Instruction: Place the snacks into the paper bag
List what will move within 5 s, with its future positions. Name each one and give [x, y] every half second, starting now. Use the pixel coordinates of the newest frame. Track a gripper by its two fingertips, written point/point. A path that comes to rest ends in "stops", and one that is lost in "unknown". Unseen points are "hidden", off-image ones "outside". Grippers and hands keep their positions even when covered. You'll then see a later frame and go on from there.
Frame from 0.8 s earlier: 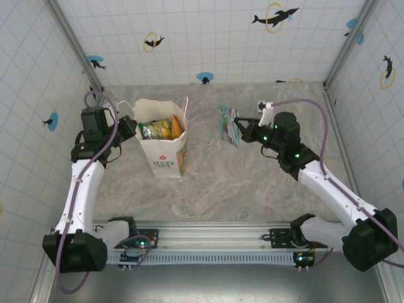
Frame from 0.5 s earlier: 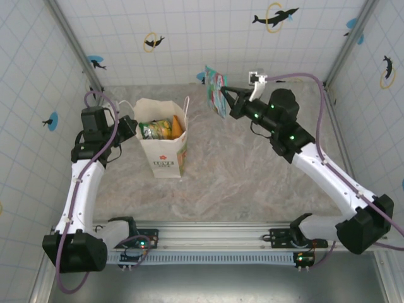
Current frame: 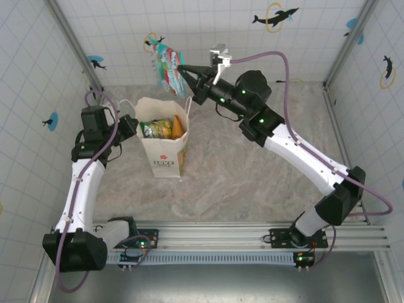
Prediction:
teal snack packet: [168, 68] [157, 91] [159, 105] [157, 126] [156, 131] [159, 131] [177, 131] [194, 131] [207, 133] stops
white paper bag: [163, 137] [163, 137] [163, 137] [163, 137] [163, 137] [167, 137] [184, 138] [202, 139] [214, 140] stops
orange snack packet: [177, 128] [177, 128] [177, 129] [178, 129] [178, 129] [182, 129] [199, 128] [217, 127] [229, 132] stops
green and yellow snack packet: [157, 129] [157, 129] [157, 130] [158, 130] [158, 130] [161, 130] [180, 130] [198, 130] [210, 132] stops
robot's left gripper: [137, 121]/[137, 121] [137, 121]/[137, 121] [137, 121]/[137, 121] [137, 121]/[137, 121] [137, 121]/[137, 121] [137, 121]/[138, 121] [143, 120]/[143, 120] [179, 123]/[179, 123] [193, 122]/[195, 122] [179, 121]/[196, 119] [155, 123]/[176, 121]
robot's right gripper: [180, 67]/[181, 67] [161, 86]/[162, 86] [162, 99]/[162, 98] [164, 104]/[173, 98] [192, 111]/[201, 108] [178, 110]/[185, 109] [187, 102]/[187, 102] [219, 100]/[220, 100] [242, 106]/[245, 106] [245, 107]/[254, 107] [259, 120]/[270, 120]

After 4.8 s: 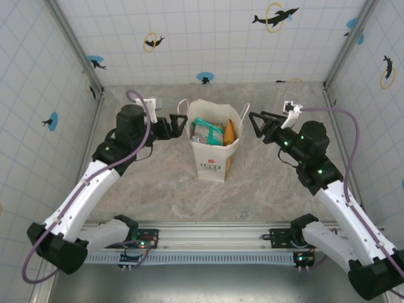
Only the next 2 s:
robot's left gripper: [167, 119]/[186, 118] [135, 139]/[158, 134] [108, 164]/[129, 153] [112, 155]/[133, 148] [116, 159]/[137, 153]
robot's right gripper: [251, 114]/[261, 113] [269, 130]/[290, 134] [282, 157]/[305, 162] [285, 155]/[307, 160] [284, 154]/[306, 158]

